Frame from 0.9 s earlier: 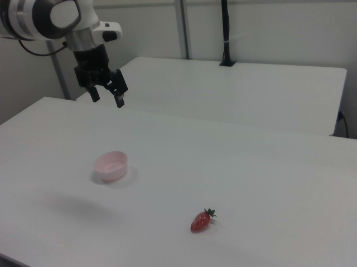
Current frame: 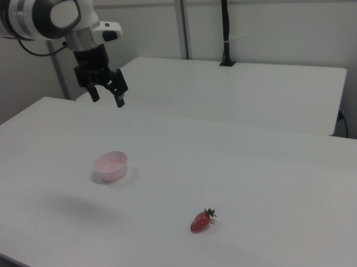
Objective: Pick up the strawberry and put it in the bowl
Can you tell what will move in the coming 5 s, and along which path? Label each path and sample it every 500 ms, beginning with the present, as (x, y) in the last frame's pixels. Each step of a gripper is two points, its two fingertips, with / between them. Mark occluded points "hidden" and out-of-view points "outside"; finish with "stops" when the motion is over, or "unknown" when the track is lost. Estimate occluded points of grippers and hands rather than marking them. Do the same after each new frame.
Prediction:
gripper: (120, 106)/(97, 101) (120, 106)/(97, 101) (120, 106)/(97, 101) (120, 106)/(97, 101) (120, 106)/(97, 101) (120, 106)/(97, 101) (120, 106)/(97, 101) (134, 112)/(108, 108) (179, 147)/(153, 139) (201, 208)/(180, 197) (214, 224)/(195, 210)

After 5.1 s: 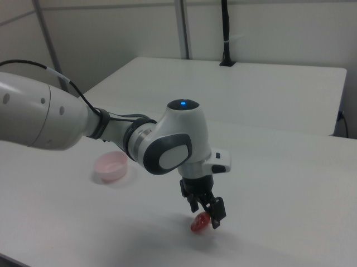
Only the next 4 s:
red strawberry: (202, 221) (199, 219) (195, 216) (156, 177) (126, 162) (113, 161) (116, 165) stops
gripper: (215, 225)/(195, 211) (210, 234)/(192, 219) (202, 222)/(194, 215) (165, 188)/(157, 184) (123, 158)/(115, 154) (117, 161)/(108, 157) (118, 148)/(103, 140) (113, 113)/(96, 106) (120, 102)/(99, 97)

